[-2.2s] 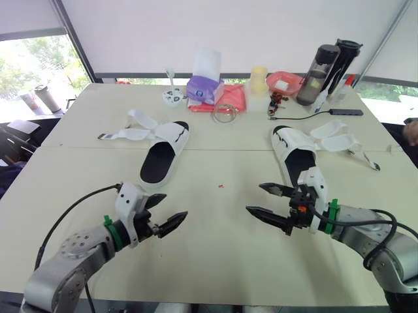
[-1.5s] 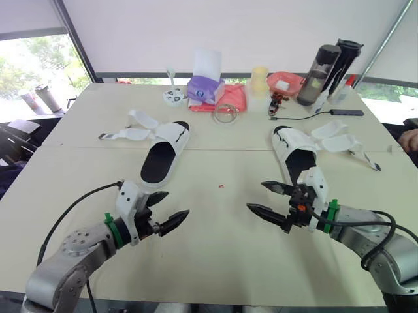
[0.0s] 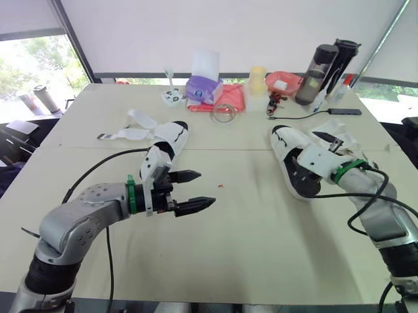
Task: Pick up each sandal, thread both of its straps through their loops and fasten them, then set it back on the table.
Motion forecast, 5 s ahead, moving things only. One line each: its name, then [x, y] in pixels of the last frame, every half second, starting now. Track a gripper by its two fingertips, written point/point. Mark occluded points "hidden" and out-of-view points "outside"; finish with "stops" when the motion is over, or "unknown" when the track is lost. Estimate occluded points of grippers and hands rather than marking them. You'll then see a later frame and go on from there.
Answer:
white and black strapped sandal: [296, 160] [295, 160] [294, 160] [294, 160] [293, 160] [292, 159] [289, 158] [279, 166] [267, 192] [258, 219] [256, 220]
left gripper: [201, 175]/[216, 200] [203, 175]/[218, 200] [206, 175]/[219, 200] [206, 175]/[219, 200] [205, 175]/[218, 198] [207, 173]/[223, 196] [209, 171]/[224, 193] [203, 172]/[217, 195] [199, 184]/[208, 213] [198, 201]/[202, 235] [199, 207]/[204, 242]
right gripper: [312, 132]/[292, 156] [308, 133]/[291, 156] [304, 134]/[289, 155] [301, 135]/[288, 154] [298, 134]/[288, 153] [299, 127]/[287, 148] [290, 131]/[286, 144] [271, 143]/[273, 150] [254, 176]/[257, 181] [241, 213]/[245, 216] [240, 209]/[244, 212]

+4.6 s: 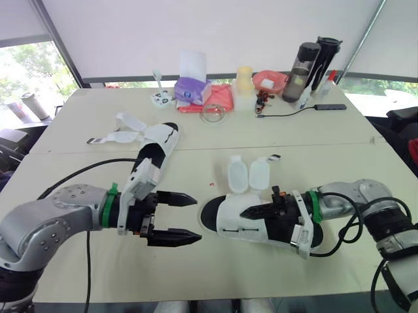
white and black strapped sandal: [257, 219] [256, 220] [257, 220] [257, 220] [262, 222] [267, 224] [271, 230] stops
left gripper: [198, 202]/[202, 237] [200, 208]/[205, 243] [195, 198]/[202, 226] [207, 206]/[210, 214] [215, 216]/[216, 220] [220, 220]/[221, 224] [231, 232]/[230, 235] [231, 224]/[231, 228] [232, 221]/[232, 225] [233, 220]/[233, 224] [235, 219]/[235, 223]
right gripper: [240, 215]/[244, 217] [240, 207]/[244, 211] [258, 189]/[268, 212] [313, 149]/[294, 178] [288, 143]/[285, 152] [282, 160]/[285, 162] [283, 176]/[285, 178] [277, 171]/[279, 173] [271, 164]/[273, 166] [266, 156]/[268, 158] [261, 149]/[263, 151]

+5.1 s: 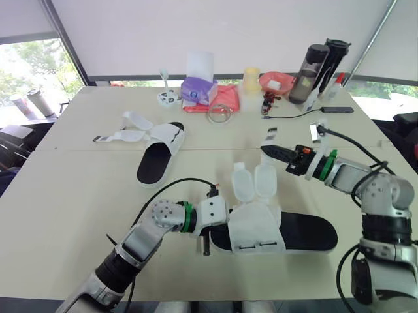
white and black strapped sandal: [269, 229] [268, 228] [267, 226] [269, 228] [272, 230] [274, 230] [275, 231] stops
left gripper: [235, 218]/[235, 223] [235, 218]/[235, 222] [235, 217]/[235, 222] [234, 220]/[234, 225] [236, 221]/[236, 226] [239, 222]/[239, 227] [241, 224]/[241, 228] [243, 226]/[243, 230] stops
right gripper: [260, 147]/[262, 149] [262, 170]/[265, 177] [287, 169]/[279, 186] [290, 183]/[281, 201] [276, 207]/[271, 225] [269, 213]/[261, 231] [271, 218]/[266, 228] [272, 222]/[270, 224] [272, 225]/[270, 228] [270, 229]/[268, 231] [273, 231]/[271, 234]

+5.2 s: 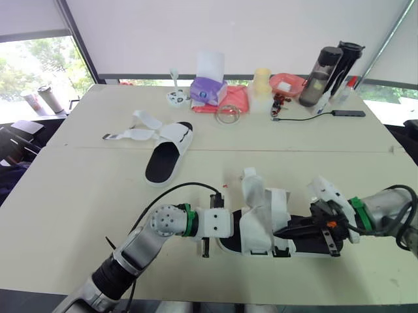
right gripper: [274, 231]/[272, 234] [271, 221]/[269, 224] [270, 221]/[268, 224] [273, 226]/[271, 229] [274, 229]/[272, 232] [273, 231]/[271, 234] [274, 237]/[272, 239] [280, 243]/[278, 251] [292, 236]/[291, 260] [289, 239]/[286, 268] [281, 247]/[275, 275]

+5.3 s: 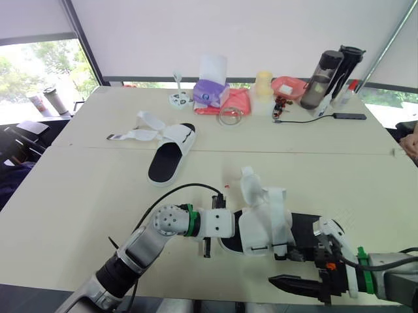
white and black strapped sandal: [278, 231] [279, 232] [281, 233] [282, 233] [282, 233] [282, 234] [283, 234] [283, 235] [283, 235] [285, 237] [287, 238]
left gripper: [246, 224]/[246, 228] [247, 224]/[247, 228] [248, 224]/[248, 228] [248, 224]/[248, 228] [249, 225]/[249, 229] [251, 227]/[251, 231] [254, 234]/[254, 238] [256, 236]/[256, 240] stops
right gripper: [276, 252]/[268, 280] [277, 275]/[271, 293] [278, 299]/[275, 305] [281, 309]/[278, 311] [282, 289]/[278, 302] [288, 277]/[282, 297] [300, 277]/[292, 298] [290, 275]/[282, 296] [277, 281]/[273, 291] [277, 284]/[275, 287] [271, 252]/[270, 255]

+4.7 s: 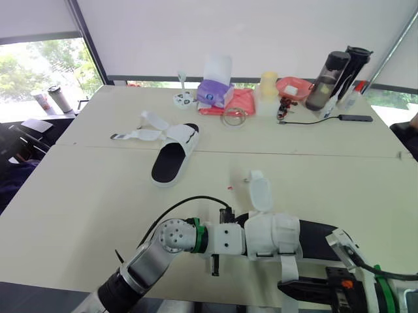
white and black strapped sandal: [287, 239] [287, 238] [286, 234] [285, 233] [284, 231] [283, 231] [283, 231] [283, 229] [283, 227] [282, 225] [280, 224]
left gripper: [258, 237]/[258, 241] [259, 235]/[259, 239] [259, 234]/[259, 238] [259, 234]/[259, 238] [259, 235]/[259, 239] [259, 234]/[259, 237] [260, 232]/[260, 236] [260, 230]/[260, 233] [260, 227]/[260, 231] stops
right gripper: [279, 283]/[277, 286] [266, 232]/[266, 235] [269, 208]/[269, 211] [279, 190]/[274, 193] [289, 171]/[280, 175] [283, 175]/[277, 179] [274, 185]/[272, 187] [273, 179]/[272, 182] [276, 168]/[274, 171] [270, 174]/[268, 177] [264, 180]/[263, 183]

